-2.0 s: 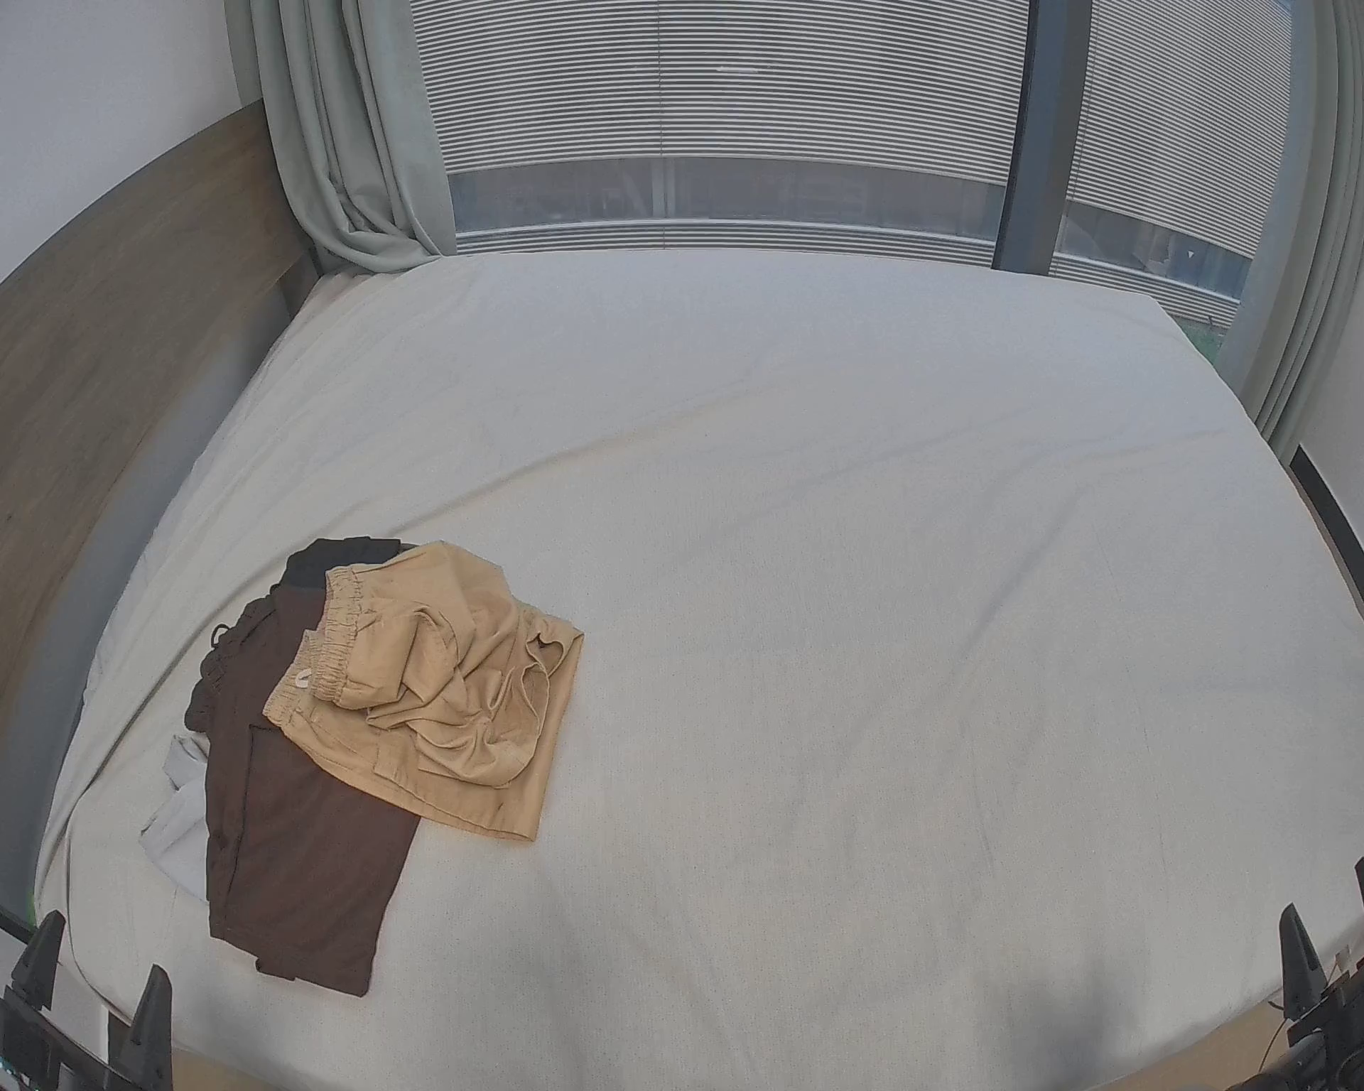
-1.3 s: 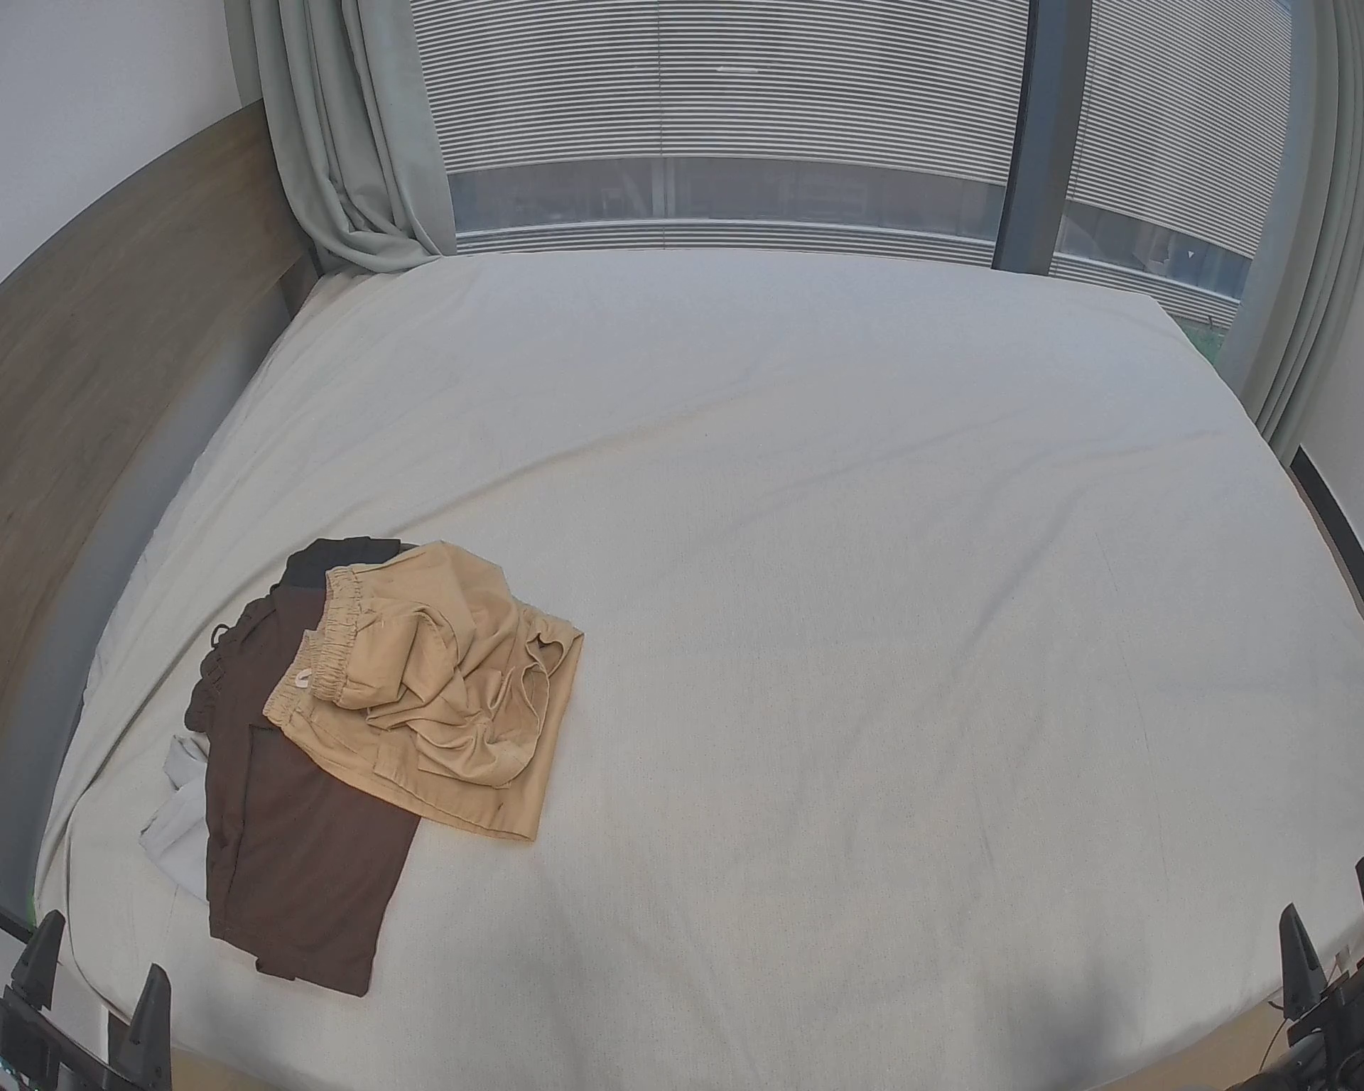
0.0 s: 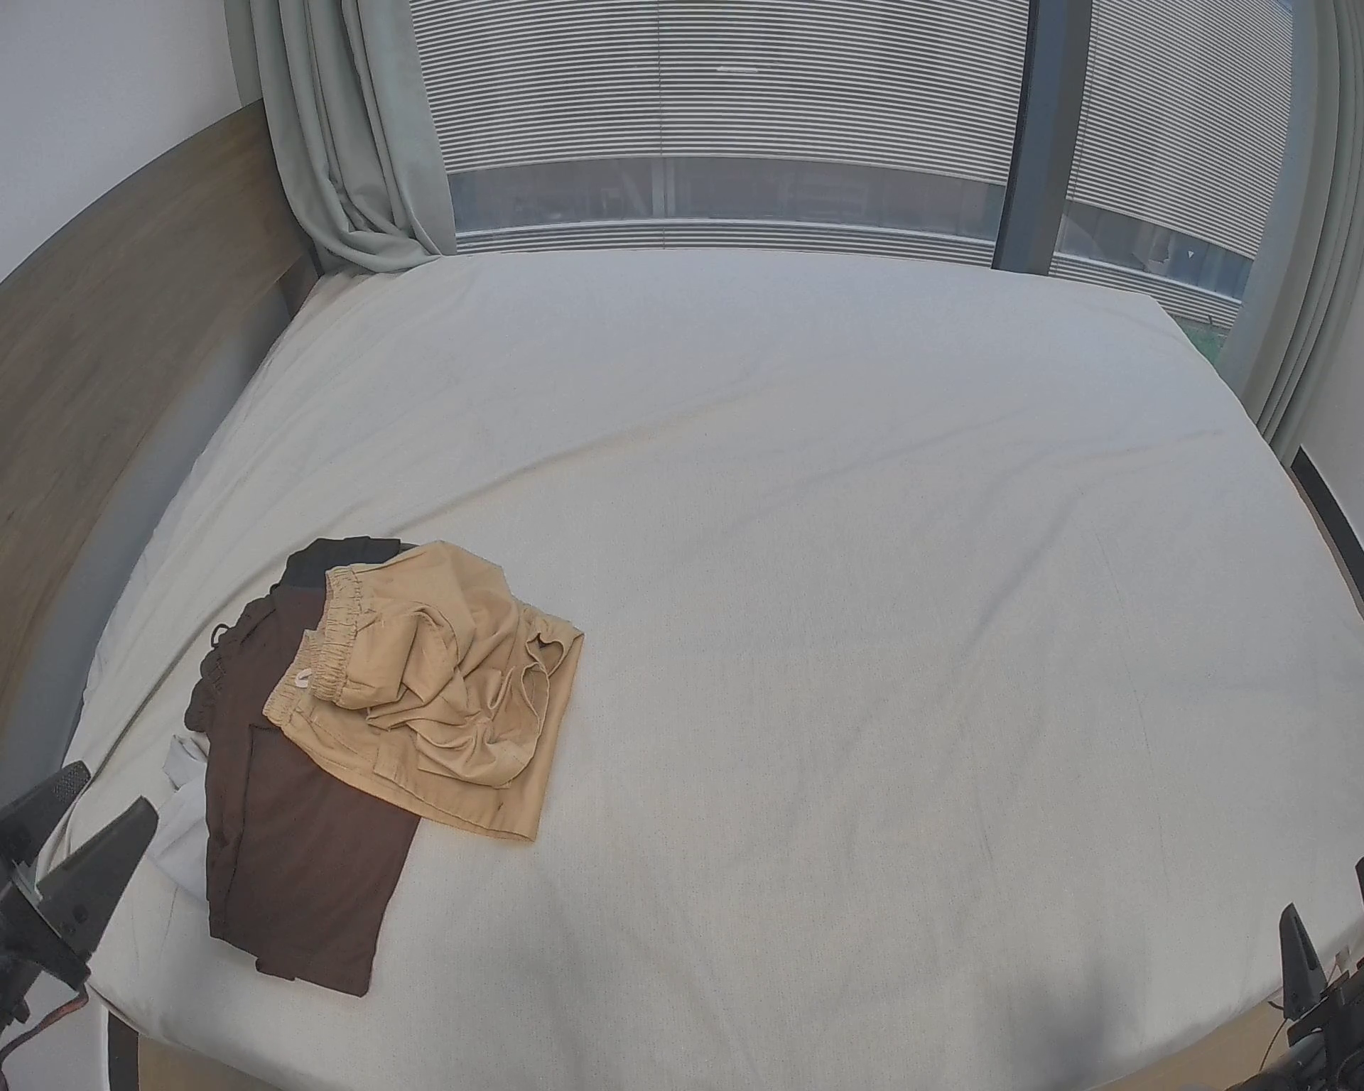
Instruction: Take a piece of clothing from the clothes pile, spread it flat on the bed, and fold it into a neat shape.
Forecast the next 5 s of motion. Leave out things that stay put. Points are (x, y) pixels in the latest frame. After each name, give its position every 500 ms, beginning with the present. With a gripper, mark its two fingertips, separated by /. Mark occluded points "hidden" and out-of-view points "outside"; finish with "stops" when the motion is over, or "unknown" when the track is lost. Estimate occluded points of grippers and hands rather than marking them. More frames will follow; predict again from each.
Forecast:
robot's left gripper: (87, 762)/(148, 799) (143, 699)/(213, 699) (190, 656)/(259, 631) (218, 625)/(276, 586) (244, 609)/(300, 564) (282, 617)/(337, 573) (309, 629)/(363, 586) (341, 634)/(395, 594) (358, 639)/(406, 603) (385, 625)/(388, 622) (380, 596)/(382, 592)

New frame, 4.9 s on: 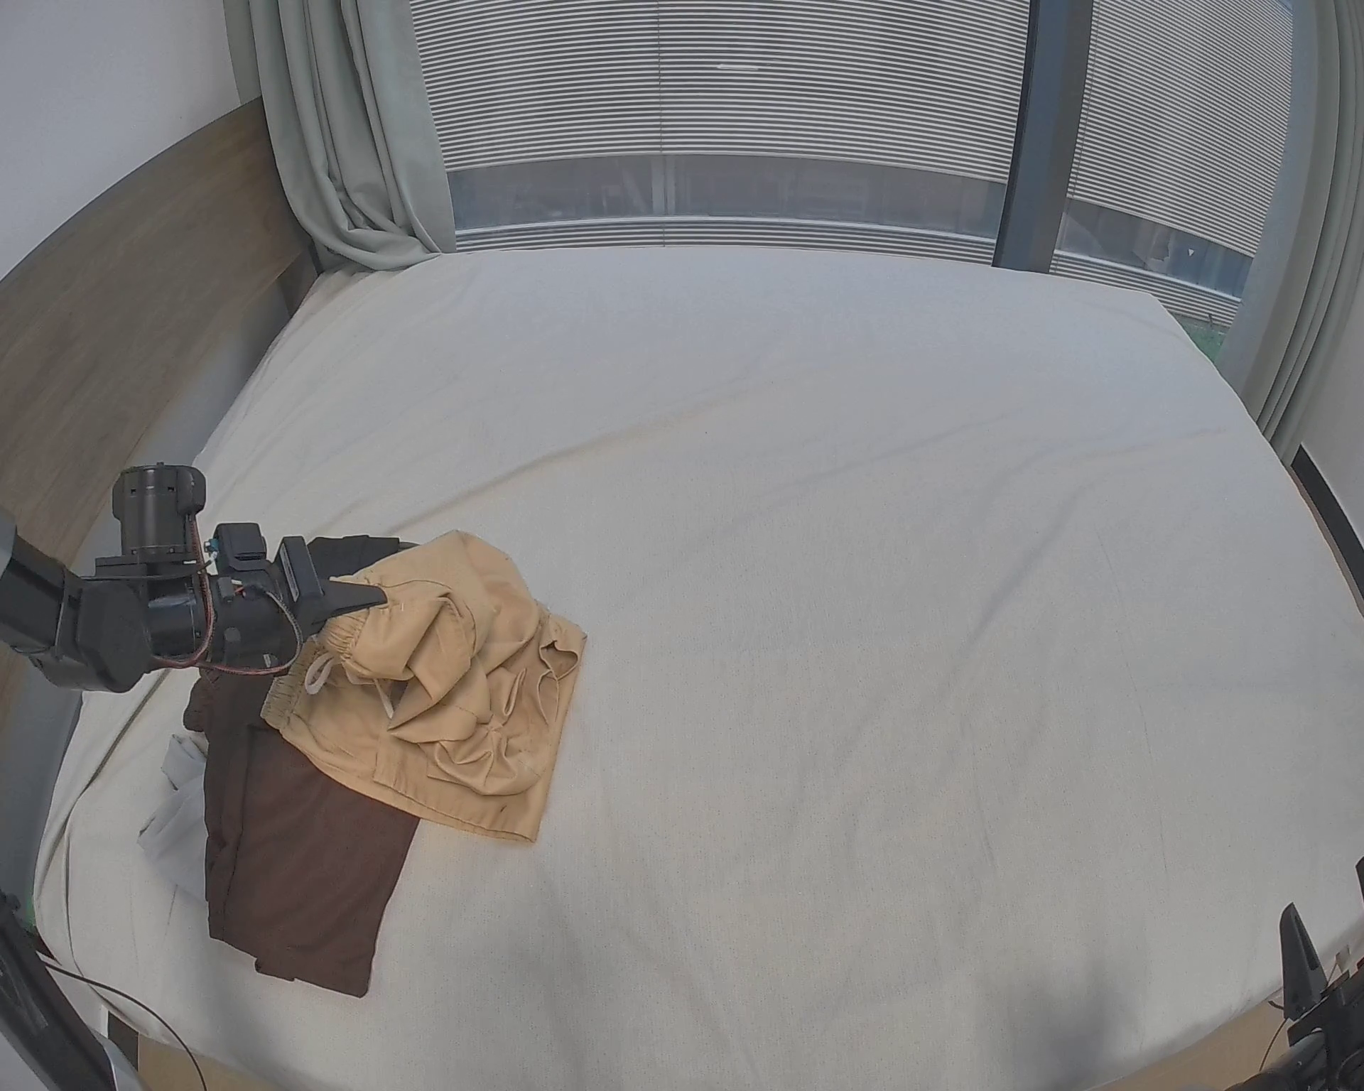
tan shorts: (439, 684) (441, 682) (443, 682) (465, 685) (519, 692) (596, 701) (673, 710) (791, 714) (938, 714) (840, 709) (773, 714)
robot's left gripper: (379, 599)/(381, 594) (387, 588)/(389, 584) (401, 587)/(403, 582) (461, 598)/(462, 593) (555, 527)/(555, 519) (624, 477)/(623, 467) (755, 474)/(755, 463) (901, 441)/(901, 429) (1047, 361)/(1046, 347) (865, 384)/(864, 372) (711, 481)/(710, 472)

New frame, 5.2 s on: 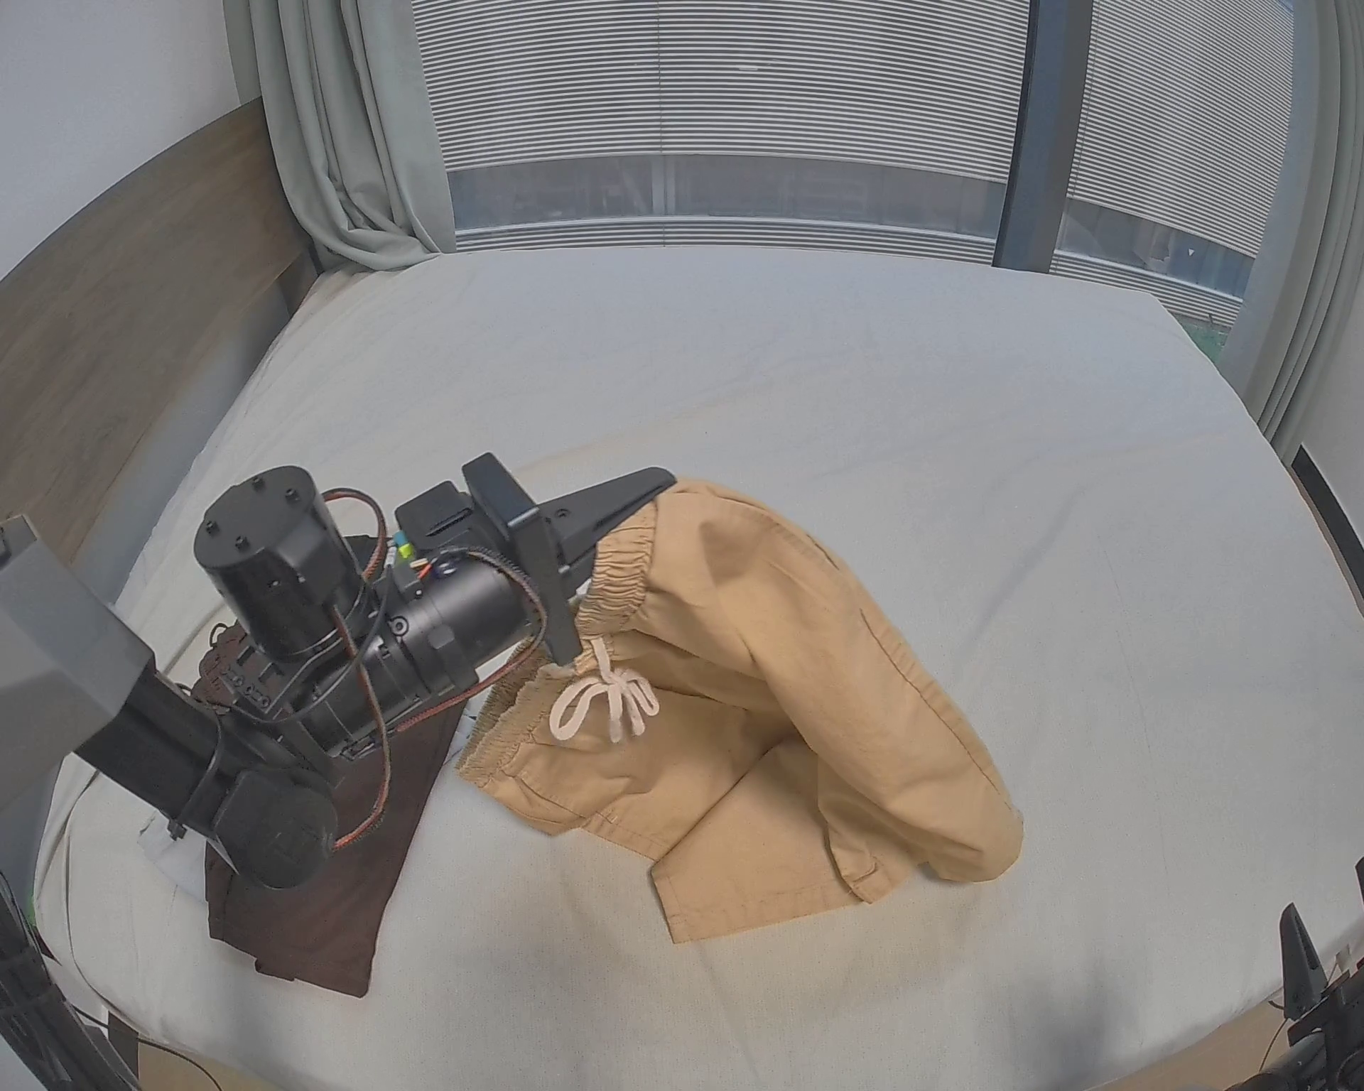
tan shorts: (754, 718) (725, 742) (721, 752) (718, 755) stops
robot's left gripper: (659, 485)/(658, 477) (557, 576)/(557, 570) (513, 608)/(514, 603) (505, 610)/(506, 605) (504, 624)/(505, 619) (490, 622)/(491, 617) (483, 622)/(484, 617) (485, 627)/(486, 622) stops
robot's right gripper: (1295, 900)/(1363, 858) (1295, 900)/(1363, 858) (1294, 901)/(1363, 858) (1299, 896)/outside outside (1305, 660)/(1317, 635) (1116, 682)/(1162, 651) (1017, 746)/(1077, 720) (982, 768)/(1045, 752) (943, 781)/(1007, 773) (915, 807)/(977, 808)

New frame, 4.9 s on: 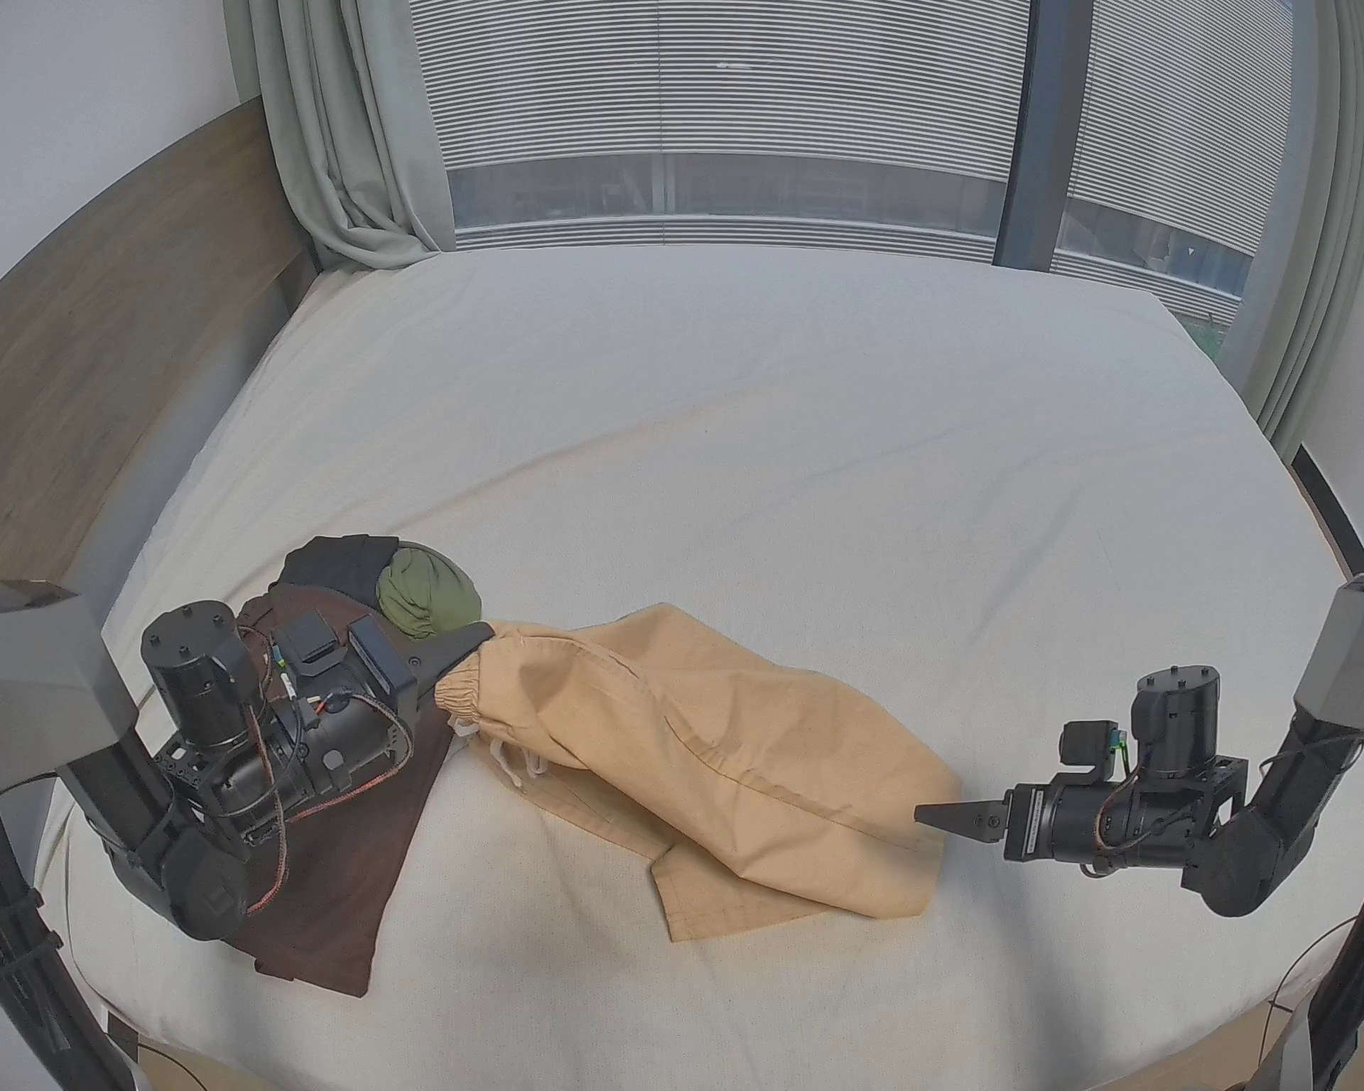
robot's right gripper: (920, 807)/(983, 805) (901, 832)/(962, 836) (888, 842)/(946, 851) (866, 837)/(921, 851) (865, 817)/(916, 832) (847, 825)/(899, 839) (849, 825)/(890, 837) (902, 809)/(905, 810) (911, 811)/(922, 816) (869, 829)/(914, 844) (849, 830)/(894, 842)

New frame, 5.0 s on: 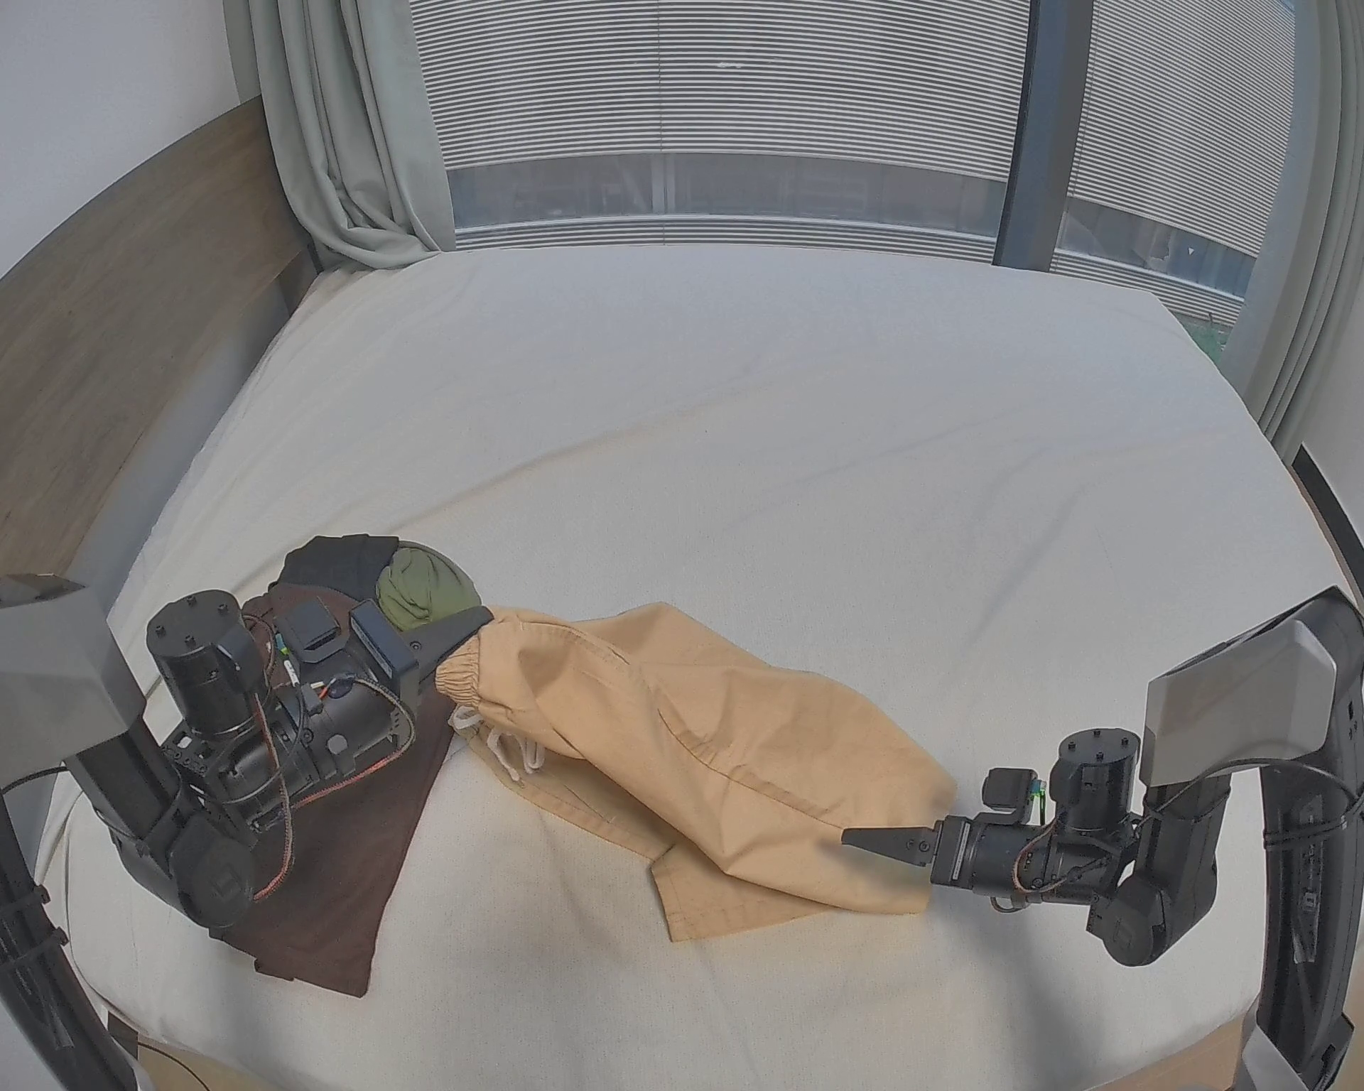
tan shorts: (710, 756) (710, 754) (715, 746) (719, 735) (727, 720) (735, 703) (739, 687) (739, 675) (738, 662) stops
robot's left gripper: (484, 617)/(485, 613) (483, 613)/(484, 608) (469, 600)/(471, 596) (445, 594)/(448, 592) (419, 573)/(422, 571) (403, 560)/(405, 558) (401, 558)/(403, 555) (398, 543)/(400, 541) (428, 514)/(431, 510) (456, 489)/(459, 486) (484, 480)/(487, 477)
robot's right gripper: (849, 830)/(894, 842) (880, 823)/(882, 824) (914, 763)/(916, 764) (953, 676)/(955, 677) (993, 612)/(994, 613) (1024, 569)/(1025, 570) (1048, 540)/(1048, 542) (1059, 512)/(1059, 513) (1051, 473)/(1052, 475) (1020, 473)/(1021, 475) (1005, 492)/(1006, 493)

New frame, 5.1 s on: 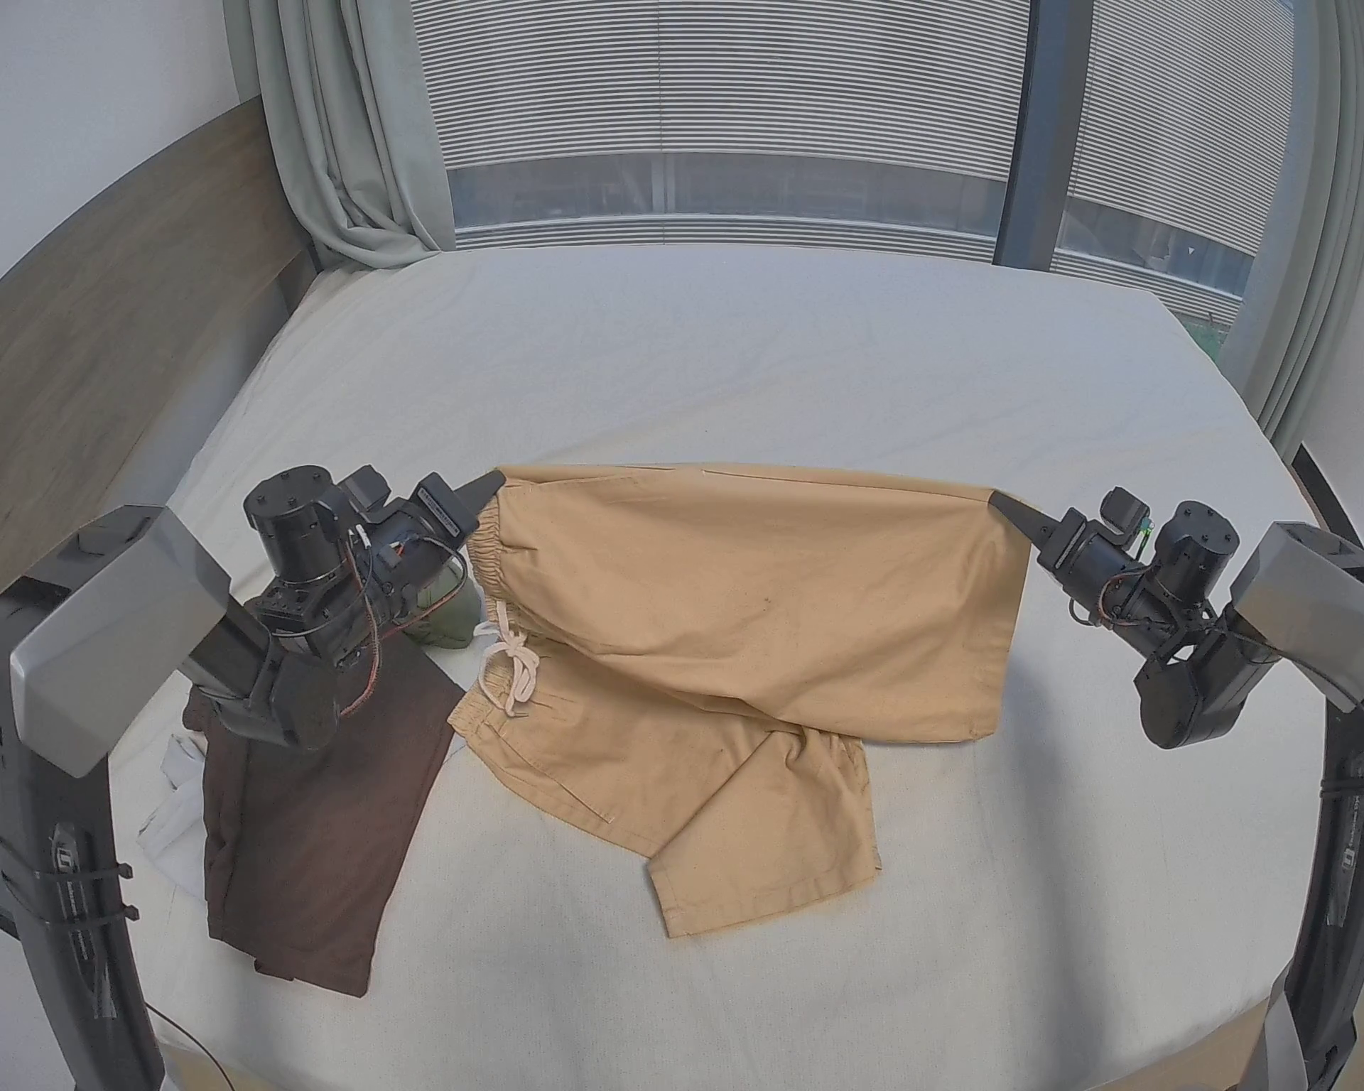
tan shorts: (740, 663) (742, 669) (735, 693) stops
robot's left gripper: (488, 480)/(491, 476) (506, 485)/(509, 482) (479, 501)/(520, 444) (455, 562)/(498, 504) (435, 617)/(482, 566) (431, 641)/(481, 596) stops
robot's right gripper: (1003, 496)/(1004, 497) (999, 504)/(1000, 506) (990, 495)/(1017, 522) (969, 599)/(1005, 619) (934, 719)/(975, 734) (898, 799)/(946, 810) (865, 795)/(916, 830) (839, 819)/(892, 854) (814, 824)/(866, 862) (821, 781)/(868, 826) (838, 769)/(873, 808)

